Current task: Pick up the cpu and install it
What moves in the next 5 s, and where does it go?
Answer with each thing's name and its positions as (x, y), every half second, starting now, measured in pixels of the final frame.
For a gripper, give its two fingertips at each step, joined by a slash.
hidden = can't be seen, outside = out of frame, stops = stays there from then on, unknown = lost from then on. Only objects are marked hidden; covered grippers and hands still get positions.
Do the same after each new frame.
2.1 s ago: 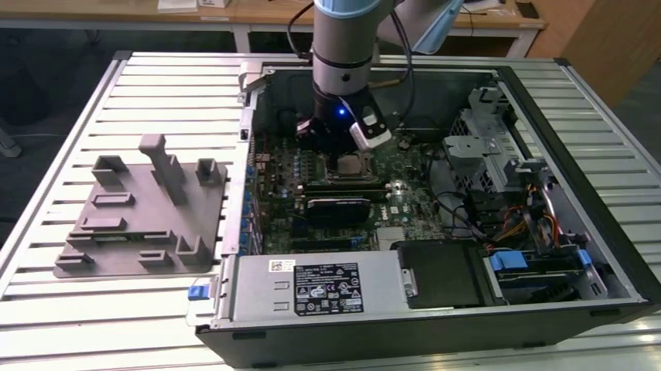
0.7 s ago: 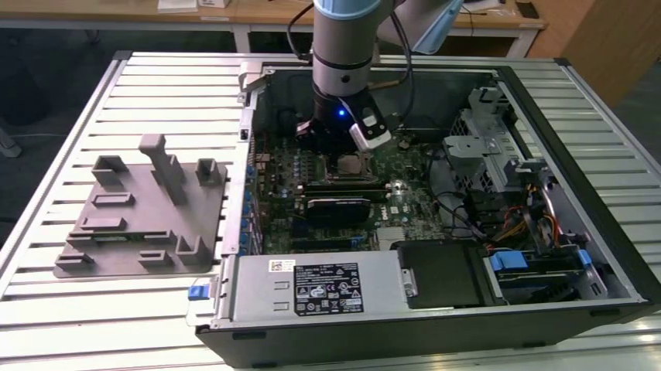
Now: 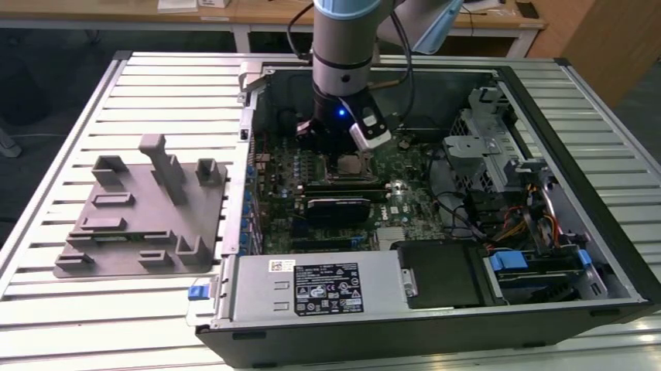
gripper: (332, 169)/(331, 169) (332, 168)/(331, 168) (332, 166)/(332, 166) (332, 164)/(332, 164) (332, 162)/(332, 162) (332, 162)/(332, 162) (335, 162)/(334, 162) (339, 162)/(338, 162) (343, 162)/(343, 162) stops

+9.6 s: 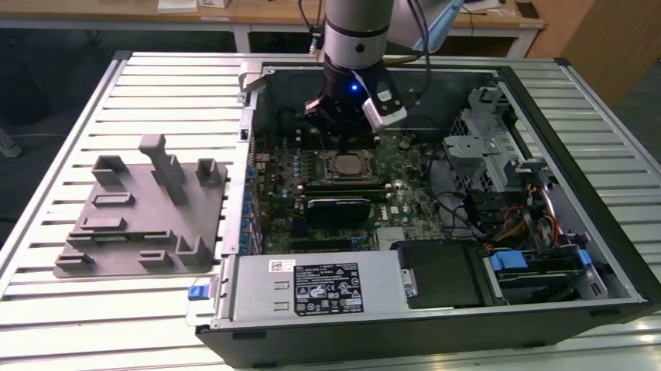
gripper: (341, 154)/(341, 154) (337, 154)/(337, 154) (333, 154)/(333, 154) (330, 154)/(330, 154) (326, 154)/(326, 154) (322, 154)/(321, 154) (316, 154)/(316, 154) (313, 151)/(312, 151) (312, 145)/(311, 145) (310, 141)/(310, 141) (310, 137)/(309, 137)

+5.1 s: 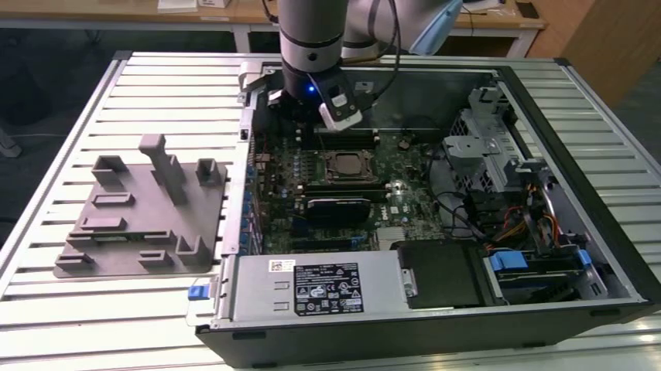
metal CPU socket lever: (321, 141) (321, 141) (323, 142) (328, 142) (334, 143) (339, 144) stops
gripper: (309, 136)/(309, 136) (309, 135)/(309, 135) (312, 135)/(312, 135) (320, 135)/(319, 135) (328, 135)/(327, 135) (336, 135)/(335, 135) (343, 135)/(343, 135) (345, 135)/(345, 135) (345, 135)/(345, 135) (348, 136)/(347, 136) (351, 137)/(351, 137)

